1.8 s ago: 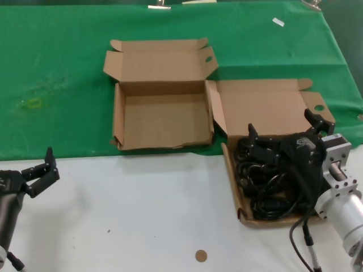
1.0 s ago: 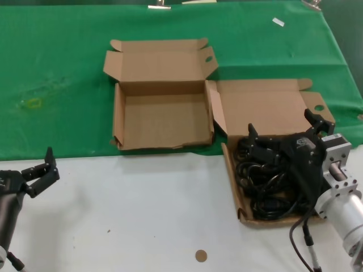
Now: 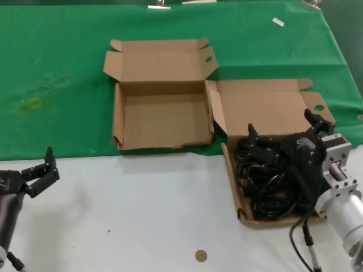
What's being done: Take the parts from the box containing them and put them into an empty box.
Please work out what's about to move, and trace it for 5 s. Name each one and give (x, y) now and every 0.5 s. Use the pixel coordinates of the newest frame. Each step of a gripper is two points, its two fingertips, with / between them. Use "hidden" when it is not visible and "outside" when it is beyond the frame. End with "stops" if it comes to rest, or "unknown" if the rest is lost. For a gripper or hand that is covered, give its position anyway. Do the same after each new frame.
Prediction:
robot's left gripper: outside/(51, 148) outside/(51, 148) outside/(50, 147) outside/(45, 144) (9, 143)/(34, 141) (17, 141)/(26, 140) stops
robot's right gripper: (253, 128)/(307, 113) (253, 128)/(307, 113) (253, 128)/(307, 113) (249, 129)/(303, 114) (256, 133)/(308, 113) (256, 147)/(299, 111) (271, 158)/(298, 109) (293, 175)/(302, 120) (301, 195)/(295, 141) (292, 189)/(284, 147) (291, 186)/(285, 161)

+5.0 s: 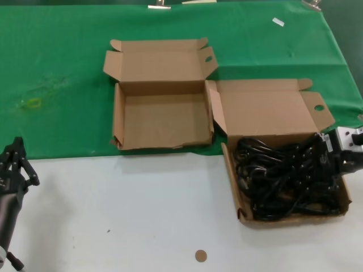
black bundled power cord: (276, 176) (276, 172) (273, 156) (228, 129) (175, 118) (166, 118) (157, 118) (153, 118) stops
robot's left gripper: (20, 141)/(24, 140) (20, 141)/(24, 140) (20, 141)/(24, 140) (20, 141)/(24, 140) (20, 141)/(24, 140) (20, 141)/(24, 140) (20, 141)/(24, 140) (20, 141)/(24, 140) (19, 141)/(25, 140) (13, 142)/(30, 141) outside/(42, 143)
robot's right gripper: (291, 186)/(285, 161) (290, 178)/(288, 169) (286, 159)/(284, 150) (242, 132)/(240, 124) (189, 120)/(188, 112) (169, 112)/(168, 104) (165, 99)/(164, 90) (166, 101)/(166, 84) (162, 111)/(164, 77) (152, 121)/(166, 76) (159, 123)/(188, 80)

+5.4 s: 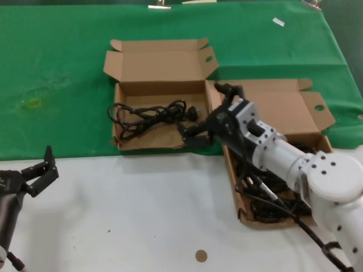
robot's right gripper: (178, 122)/(217, 87) (216, 124)/(264, 101) (253, 129)/(306, 115) stops

